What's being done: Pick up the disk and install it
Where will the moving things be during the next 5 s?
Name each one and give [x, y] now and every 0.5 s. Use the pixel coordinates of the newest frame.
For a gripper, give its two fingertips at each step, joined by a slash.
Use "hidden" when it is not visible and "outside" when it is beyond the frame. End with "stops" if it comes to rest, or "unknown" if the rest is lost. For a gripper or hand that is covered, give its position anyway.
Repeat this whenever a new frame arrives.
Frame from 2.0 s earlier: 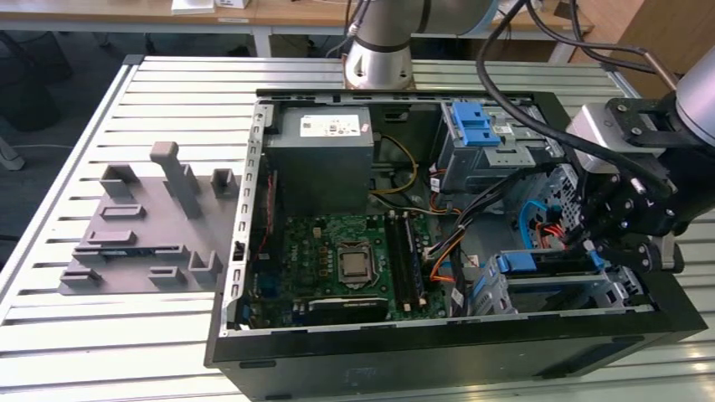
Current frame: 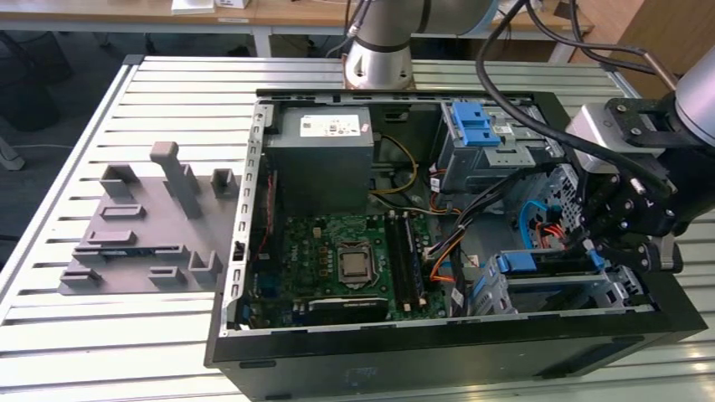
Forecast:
gripper: [576, 246]/[576, 247] [566, 247]/[567, 247] [566, 246]/[566, 246] [566, 240]/[566, 241] [564, 237]/[564, 237] [565, 226]/[565, 226] [563, 216]/[563, 216] [558, 207]/[558, 207] [554, 203]/[555, 206] [551, 203]/[554, 212] [548, 206]/[553, 218]

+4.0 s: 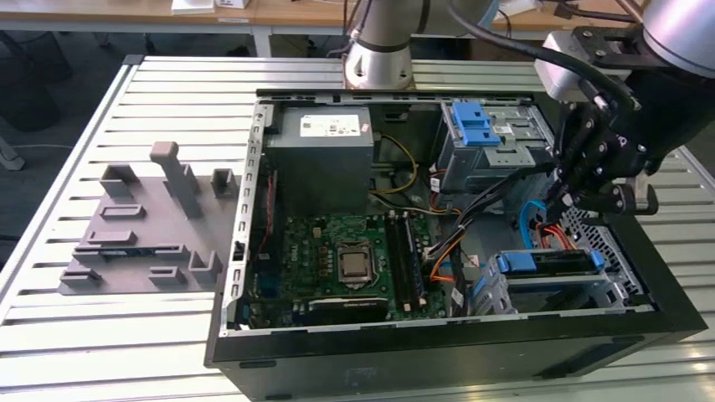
gripper: [554, 203]/[555, 206] [551, 203]/[554, 212] [548, 206]/[553, 218] [547, 208]/[552, 220] [547, 210]/[550, 218] [547, 214]/[549, 219] [548, 220]/[550, 225] [549, 223]/[551, 228] [548, 226]/[551, 231] [549, 232]/[551, 237] [549, 235]/[551, 240]

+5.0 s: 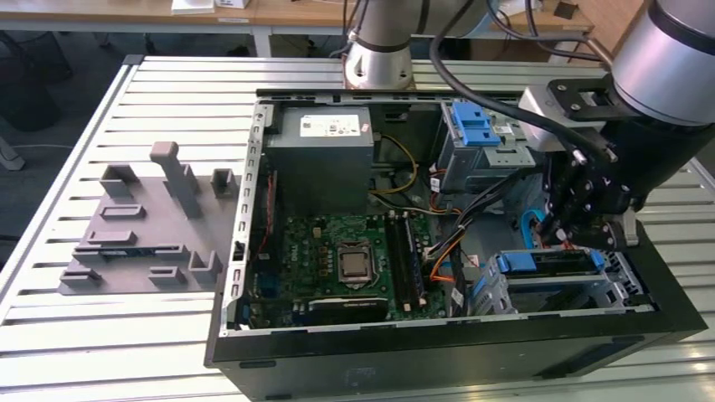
gripper: [549, 235]/[551, 240] [550, 239]/[552, 244] [550, 242]/[553, 248] [550, 245]/[553, 250] stops

